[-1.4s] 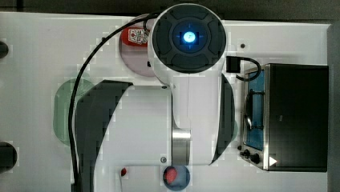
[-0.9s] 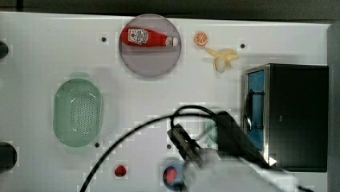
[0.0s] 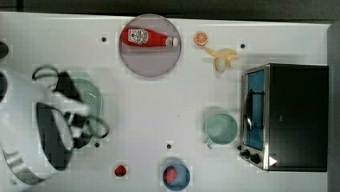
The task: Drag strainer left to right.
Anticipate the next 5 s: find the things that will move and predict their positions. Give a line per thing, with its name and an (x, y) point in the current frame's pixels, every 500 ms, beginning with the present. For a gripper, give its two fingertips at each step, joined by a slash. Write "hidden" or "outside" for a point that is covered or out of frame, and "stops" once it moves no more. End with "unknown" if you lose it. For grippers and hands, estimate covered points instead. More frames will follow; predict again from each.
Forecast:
green oval strainer: (78, 113) (79, 114) (81, 114) (82, 115) (89, 113) (103, 113) (127, 114) (153, 111) (171, 110) (184, 114) (187, 116)
gripper: (84, 135)/(71, 109) (60, 139)/(55, 114) (81, 128)/(79, 105) (98, 131)/(98, 110) (108, 125)/(109, 104) (119, 123)/(120, 102) (144, 127)/(145, 106) (167, 122)/(169, 101) (185, 123)/(187, 102) (196, 128)/(197, 107) (193, 126)/(190, 104)

